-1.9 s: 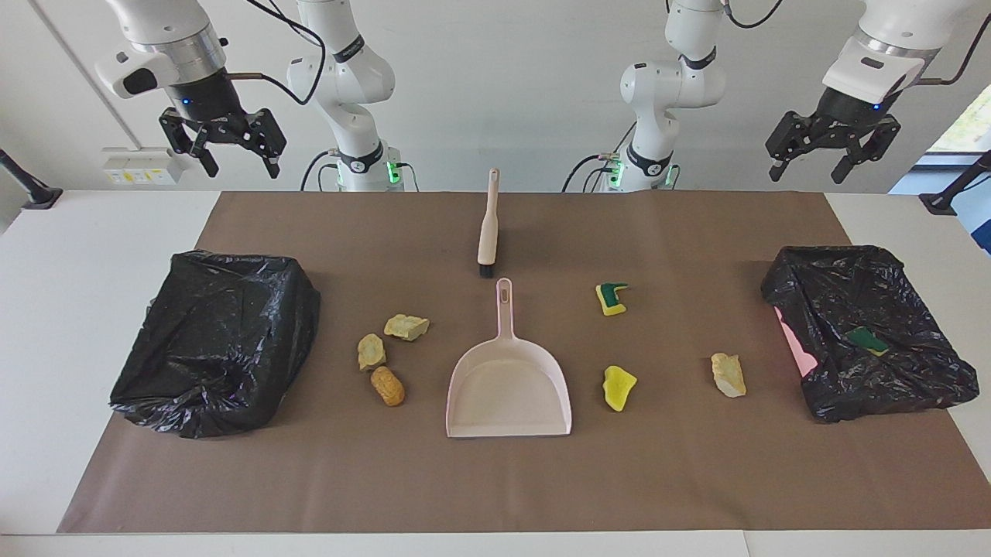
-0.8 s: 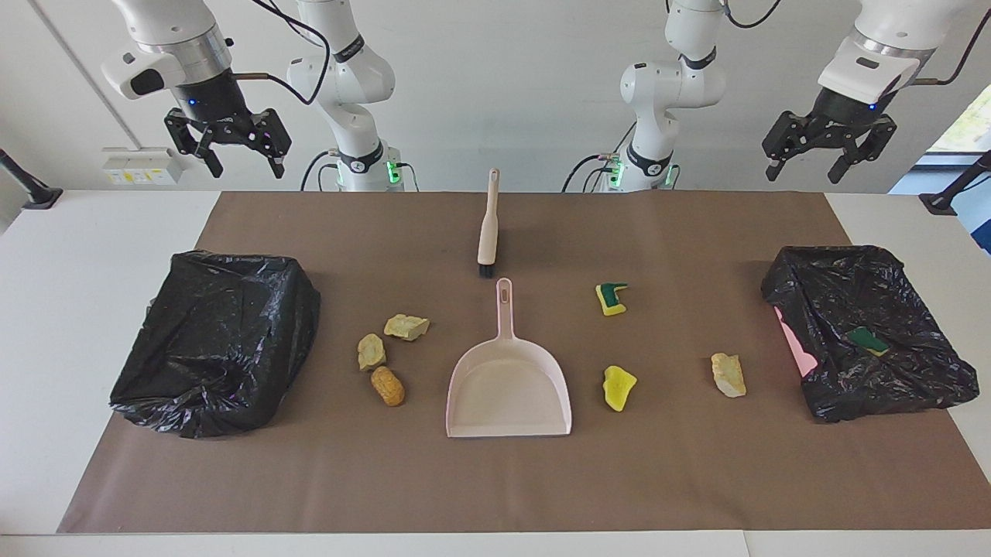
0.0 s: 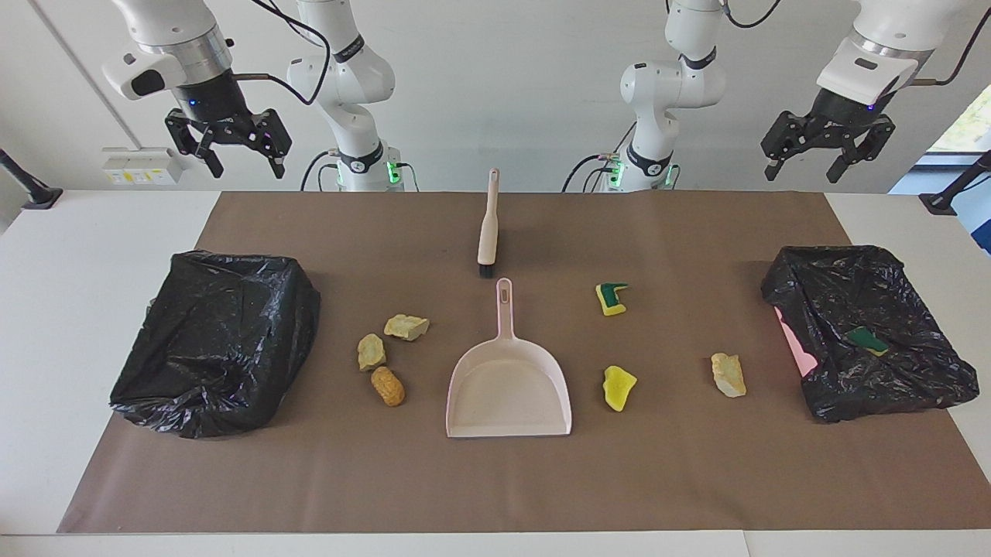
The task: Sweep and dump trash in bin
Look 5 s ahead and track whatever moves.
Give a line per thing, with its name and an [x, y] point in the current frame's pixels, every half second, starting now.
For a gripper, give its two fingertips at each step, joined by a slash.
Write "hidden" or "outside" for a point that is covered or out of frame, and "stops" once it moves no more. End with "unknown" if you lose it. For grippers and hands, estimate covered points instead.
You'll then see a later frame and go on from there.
beige hand brush: [488, 231] [488, 231] [488, 231] [488, 231] [488, 231] [488, 231] [488, 231] [488, 231] [488, 231] [526, 234] [601, 264]
robot's left gripper: [773, 176]/[831, 178] [761, 178]/[818, 180] [675, 180]/[729, 184] [583, 187]/[629, 193] [525, 183]/[565, 188] [490, 197]/[526, 202] [479, 191]/[513, 198] [483, 195]/[511, 200] [492, 199]/[502, 200] [524, 197]/[533, 198] [593, 223]/[604, 223]
robot's right gripper: [222, 174]/[279, 175] [221, 174]/[278, 175] [232, 181]/[288, 181] [283, 247]/[336, 246] [338, 302]/[388, 303] [392, 313]/[439, 315] [396, 314]/[442, 316] [396, 313]/[442, 315] [397, 313]/[443, 315] [415, 309]/[462, 309] [465, 305]/[510, 301]

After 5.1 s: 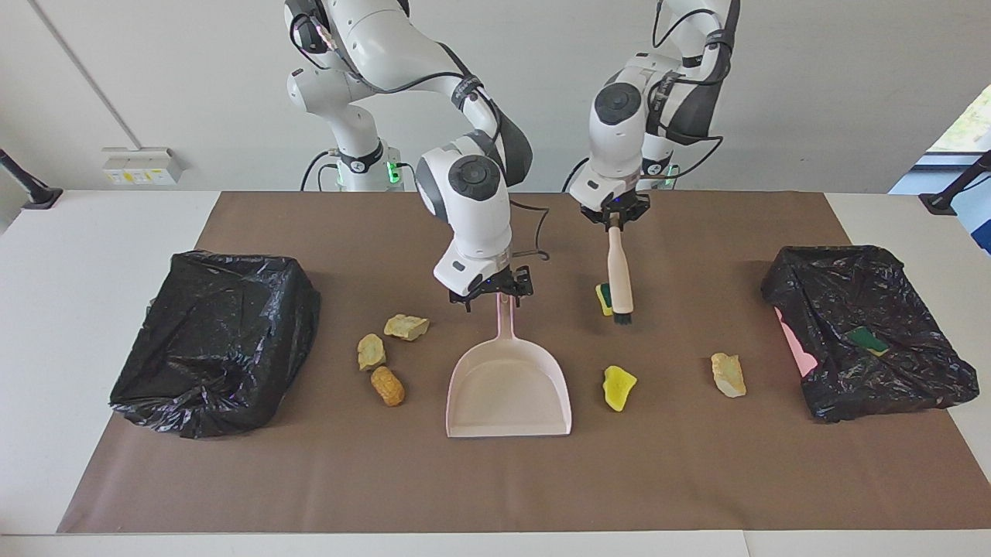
pink dustpan: [508, 379] [508, 379] [508, 379] [508, 378] [503, 345] [502, 323] [515, 318] stops
beige hand brush: [618, 271] [721, 325] [775, 368] [754, 374] [692, 370] [659, 365] [676, 364] [688, 371] [633, 357] [578, 326] [575, 310]
yellow sponge piece: [618, 387] [618, 387] [618, 387] [618, 387] [618, 387] [617, 388] [616, 388] [616, 388] [583, 370] [532, 335] [517, 320]
croissant piece: [728, 374] [728, 374] [728, 374] [723, 373] [670, 364] [635, 360] [634, 360] [639, 362] [611, 345] [569, 316] [554, 305]
robot's left gripper: [612, 231]/[623, 231] [703, 274]/[716, 274] [756, 316]/[769, 316] [742, 326]/[754, 326] [688, 321]/[700, 323] [653, 317]/[665, 320] [684, 312]/[696, 317] [712, 329]/[724, 334] [662, 323]/[672, 331] [600, 289]/[608, 296] [598, 273]/[608, 279]
robot's right gripper: [471, 309]/[515, 304] [484, 317]/[527, 312] [486, 319]/[516, 316] [485, 313]/[500, 311] [444, 288]/[457, 280] [436, 292]/[444, 280] [457, 293]/[463, 283] stops

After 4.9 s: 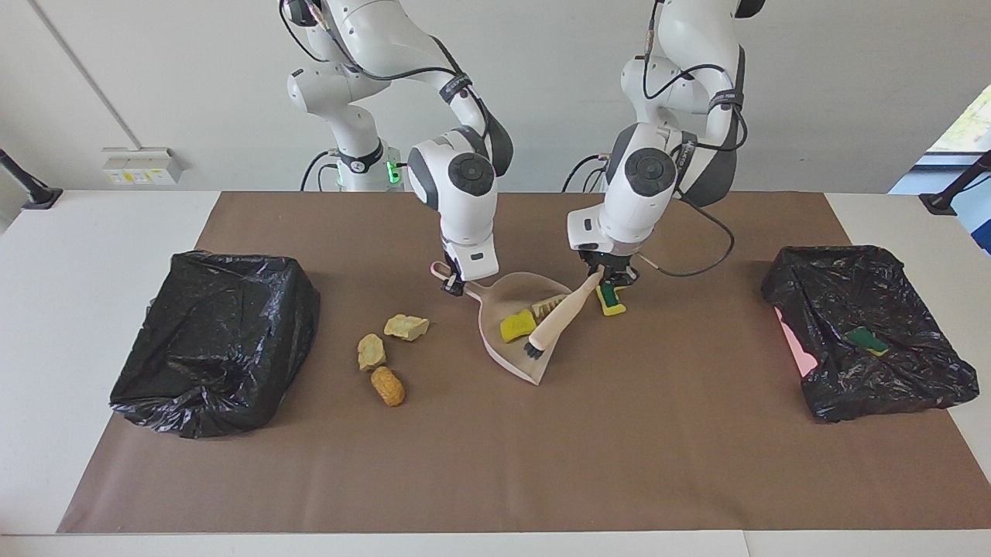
pink dustpan: [520, 317] [516, 296] [511, 278] [507, 277] [508, 280] [509, 282] [509, 282] [508, 283] [500, 286] stops
beige hand brush: [564, 313] [614, 302] [636, 286] [641, 285] [602, 280] [559, 275] [562, 283] [578, 292] [559, 285] [522, 272] [505, 269]
green and yellow sponge piece: [612, 299] [612, 299] [612, 299] [612, 299] [578, 295] [535, 290] [533, 300] [547, 312] [535, 315] [513, 312] [513, 311]
yellow sponge piece: [517, 325] [517, 304] [520, 286] [513, 284] [505, 285] [498, 288] [495, 289] [495, 289] [486, 293] [485, 285] [486, 280]
croissant piece: [550, 308] [569, 297] [565, 274] [558, 281] [544, 278] [525, 273] [523, 278] [528, 286] [518, 288] [513, 280] [513, 275]
robot's left gripper: [592, 276]/[601, 283] [617, 253]/[628, 256] [621, 247]/[632, 245] [626, 248]/[635, 245] [586, 242]/[596, 241] [540, 226]/[550, 226] [541, 238]/[551, 239] [562, 250]/[572, 250] [551, 244]/[562, 245] [519, 223]/[529, 225] [503, 223]/[514, 226]
robot's right gripper: [458, 293]/[465, 283] [453, 279]/[457, 268] [452, 279]/[452, 267] [448, 280]/[447, 268] [452, 275]/[454, 264] [453, 276]/[455, 264] [452, 276]/[454, 265] [451, 278]/[453, 267] [440, 282]/[442, 270] stops

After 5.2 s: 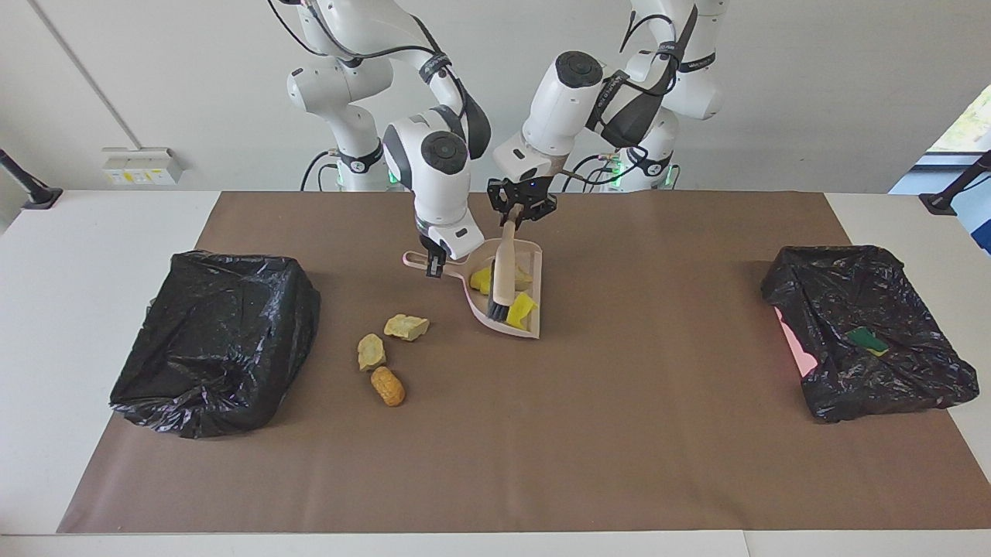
pink dustpan: [495, 285] [494, 285] [475, 283] [364, 277] [226, 276] [168, 284] [160, 281] [137, 274] [153, 251] [262, 269] [393, 306]
beige hand brush: [503, 269] [529, 275] [558, 268] [542, 246] [516, 222] stops
green and yellow sponge piece: [517, 311] [514, 314] [495, 313] [371, 309] [217, 309] [179, 316] [220, 310] [226, 313] [221, 321] stops
yellow sponge piece: [486, 280] [488, 282] [467, 282] [353, 274] [213, 270] [165, 280] [202, 279] [218, 288] stops
croissant piece: [513, 275] [510, 274] [493, 274] [383, 269] [248, 268] [212, 277] [247, 285] [252, 287] [252, 288] hidden [252, 288]
robot's left gripper: [503, 225]/[514, 228] [520, 228]/[531, 230] [546, 227]/[557, 227] [518, 203]/[528, 202] [503, 191]/[512, 191] [505, 192]/[516, 191] [492, 192]/[527, 191] [523, 237]/[565, 240] [609, 236]/[660, 240] [691, 205]/[746, 212] [738, 160]/[795, 167]
robot's right gripper: [436, 277]/[438, 265] [434, 278]/[437, 266] [411, 274]/[415, 262] [286, 249]/[295, 236] [137, 240]/[150, 229] [74, 251]/[86, 239] [69, 270]/[71, 255] [57, 267]/[55, 251] [35, 219]/[38, 203] [176, 231]/[186, 219] [333, 248]/[347, 241]

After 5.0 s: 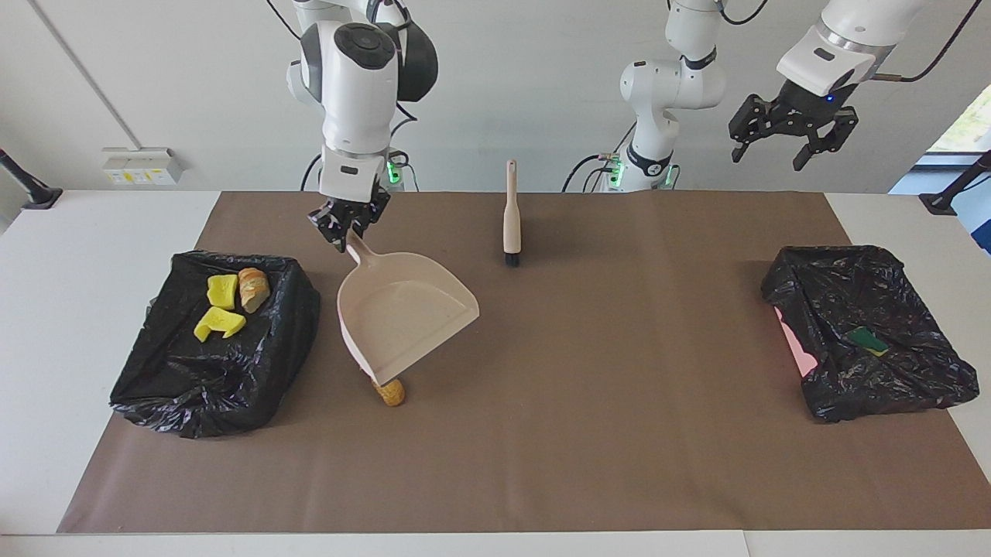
pink dustpan: [401, 308] [469, 355] [508, 375] [522, 377] stops
beige hand brush: [511, 220] [511, 220] hidden hidden hidden hidden [511, 220] [511, 220] [513, 220] [508, 222] [469, 229]
robot's left gripper: [739, 159]/[796, 166] [742, 165]/[799, 171] [743, 166]/[801, 172] [743, 166]/[801, 172] [743, 166]/[801, 172] [743, 166]/[801, 172] [743, 166]/[801, 172] [742, 162]/[799, 168] [724, 172]/[782, 181] [625, 238]/[679, 247] [541, 288]/[588, 298]
robot's right gripper: [340, 249]/[355, 242] [443, 283]/[458, 280] [505, 310]/[520, 310] [520, 310]/[534, 310] [513, 311]/[530, 310] [487, 263]/[532, 262] [495, 210]/[536, 207] [494, 192]/[529, 188] [500, 188]/[526, 185] [507, 190]/[517, 189] [464, 185]/[475, 184]

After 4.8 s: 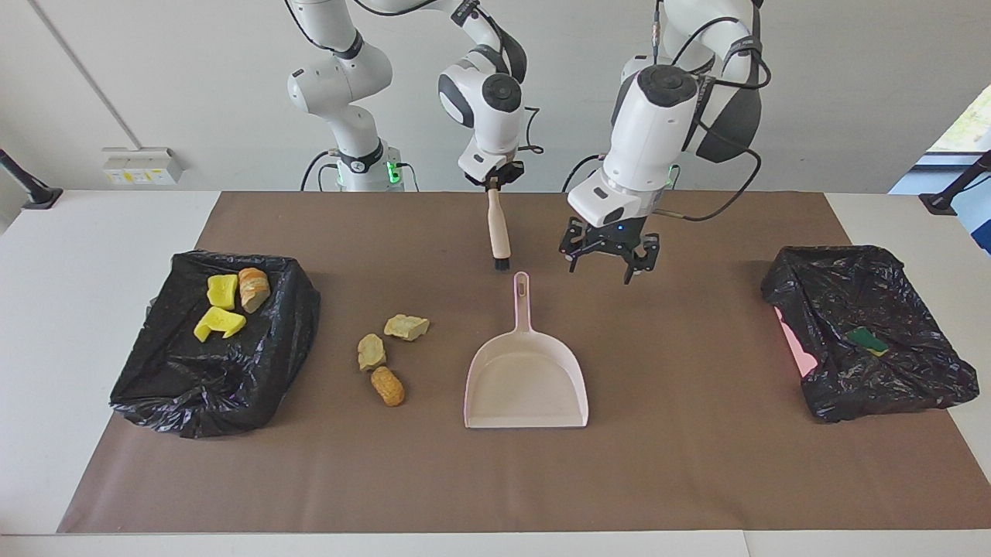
pink dustpan: [525, 373] [525, 373] [525, 373] [525, 373] [525, 374] [553, 352] [554, 340] [534, 323] [529, 319] stops
beige hand brush: [497, 224] [424, 236] [358, 310] [355, 348] [387, 341] [352, 329] [359, 312] [414, 306] [461, 303] [463, 313] [401, 347]
pale bread chunk: [406, 326] [406, 326] [406, 326] [406, 326] [428, 315] [434, 313] [434, 312] [441, 306] [492, 300] [521, 298] [520, 302]
pale bread chunk: [370, 351] [370, 351] [370, 351] [372, 350] [405, 340] [413, 337] [414, 337] [434, 337] [482, 331] [509, 329] [506, 330]
golden brown nugget: [387, 385] [387, 385] [387, 385] [389, 385] [416, 375] [423, 373] stops
robot's left gripper: [574, 270]/[624, 280] [521, 306]/[565, 317] [501, 315]/[542, 324] [506, 321]/[542, 327] [526, 329]/[541, 332] [575, 306]/[588, 313] [591, 306]/[599, 317] [574, 295]/[580, 307] stops
robot's right gripper: [487, 189]/[497, 188] [418, 196]/[429, 196] [339, 261]/[352, 260] [336, 302]/[348, 300] [383, 294]/[394, 292] [345, 279]/[358, 278] [348, 265]/[360, 264] [404, 265]/[415, 263] [467, 259]/[478, 257] [461, 260]/[472, 257] [379, 306]/[392, 304]

